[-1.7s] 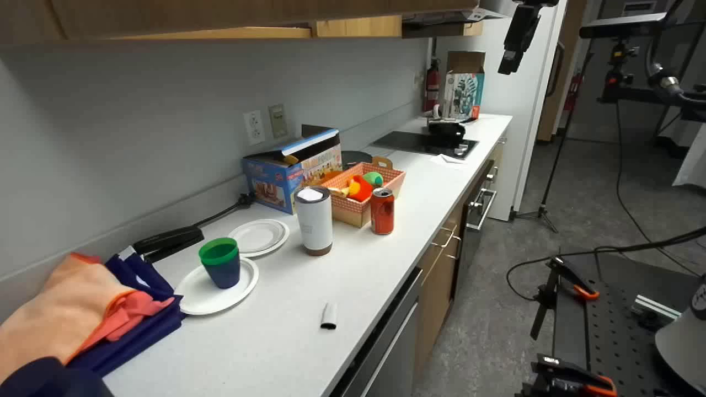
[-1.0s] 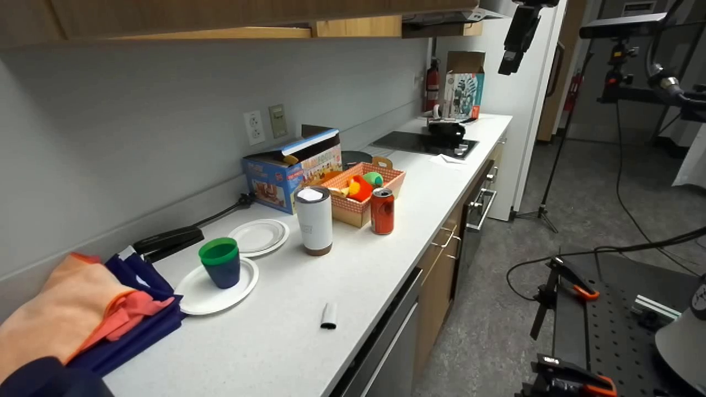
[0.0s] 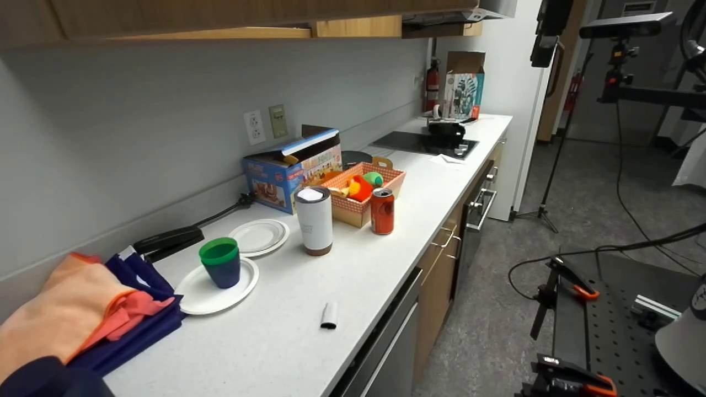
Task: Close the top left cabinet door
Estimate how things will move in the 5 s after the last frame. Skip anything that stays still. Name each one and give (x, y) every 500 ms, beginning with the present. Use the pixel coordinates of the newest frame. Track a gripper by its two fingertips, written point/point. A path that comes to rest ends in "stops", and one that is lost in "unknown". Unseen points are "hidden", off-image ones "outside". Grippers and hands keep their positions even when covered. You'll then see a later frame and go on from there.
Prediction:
black robot gripper: (536, 66)/(545, 67) (532, 71)/(552, 74) (536, 62)/(592, 61) (515, 20)/(600, 7) outside outside outside outside outside outside outside

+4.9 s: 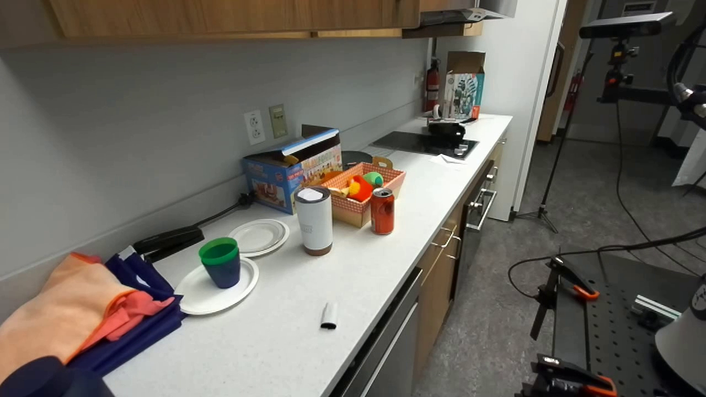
wooden cabinet door: (232, 15) (232, 15) (232, 15) (232, 15) (232, 15) (232, 15) (232, 15) (230, 15) (223, 16) (218, 17) (215, 17)

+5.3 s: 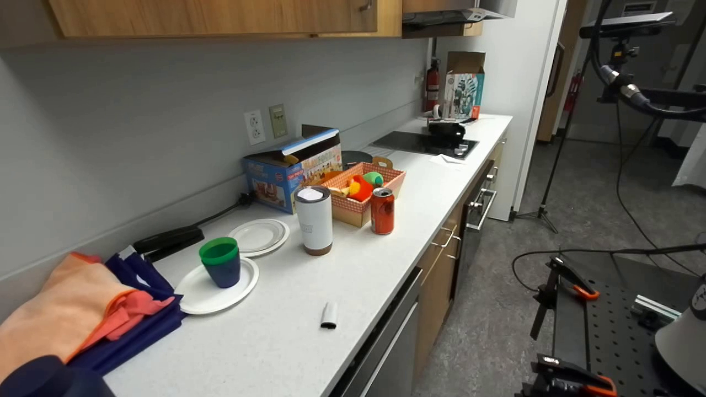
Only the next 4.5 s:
wooden cabinet door: (213, 17) (194, 18) (189, 18) stops

